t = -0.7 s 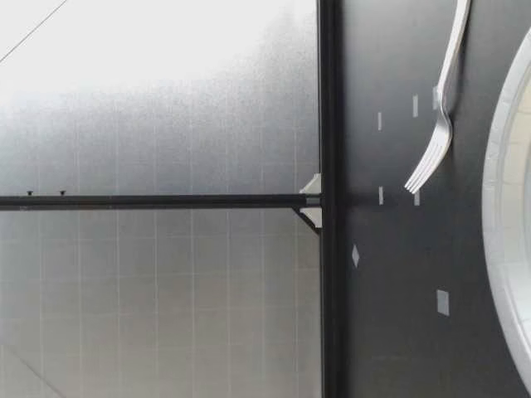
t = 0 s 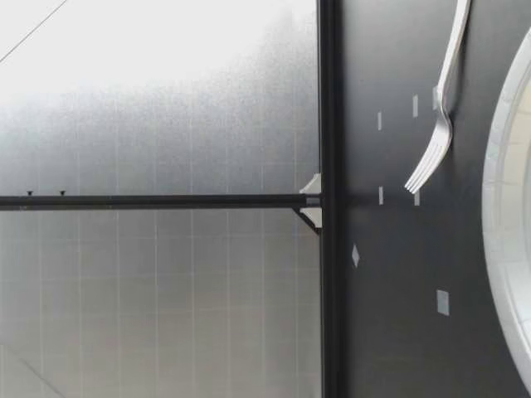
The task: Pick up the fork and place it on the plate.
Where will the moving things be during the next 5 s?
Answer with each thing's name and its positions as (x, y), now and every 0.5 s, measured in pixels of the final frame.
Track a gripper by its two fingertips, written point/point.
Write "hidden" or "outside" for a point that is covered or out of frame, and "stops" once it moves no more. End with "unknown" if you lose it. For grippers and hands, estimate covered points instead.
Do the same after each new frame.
white plastic fork: (442, 96) (442, 96) (442, 96) (442, 96) (426, 103) (399, 113) (371, 124) (207, 182) (8, 252) (23, 279) (37, 306)
robot's left gripper: outside outside outside outside outside outside outside outside (44, 390)/outside (91, 324)/(70, 335) (93, 309)/(74, 318)
robot's right gripper: outside (129, 13)/(141, 23) (366, 77)/(348, 74) (416, 94)/(394, 85) (433, 101)/(410, 90) (437, 103)/(419, 94) (410, 111)/(405, 108) outside outside outside outside

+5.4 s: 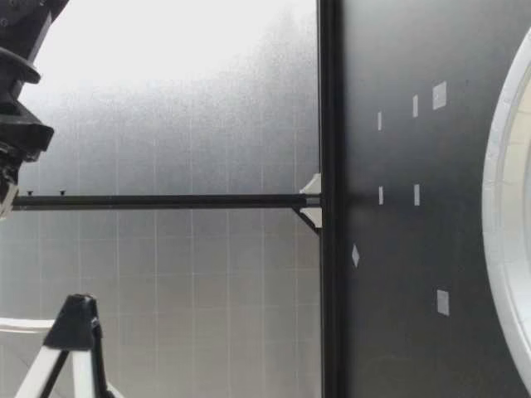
white plastic fork: (48, 328) hidden hidden hidden (446, 375) hidden hidden hidden hidden hidden hidden
robot's left gripper: (80, 310)/(76, 312) (76, 313)/(71, 315) outside outside outside outside outside outside outside outside outside
robot's right gripper: outside outside outside/(4, 174) (67, 174)/(84, 165) (97, 166)/(109, 157) (114, 157)/(124, 147) (121, 152)/(130, 144) (116, 153)/(128, 144) (116, 153)/(128, 144) (117, 152)/(129, 144) (108, 150)/(121, 143)

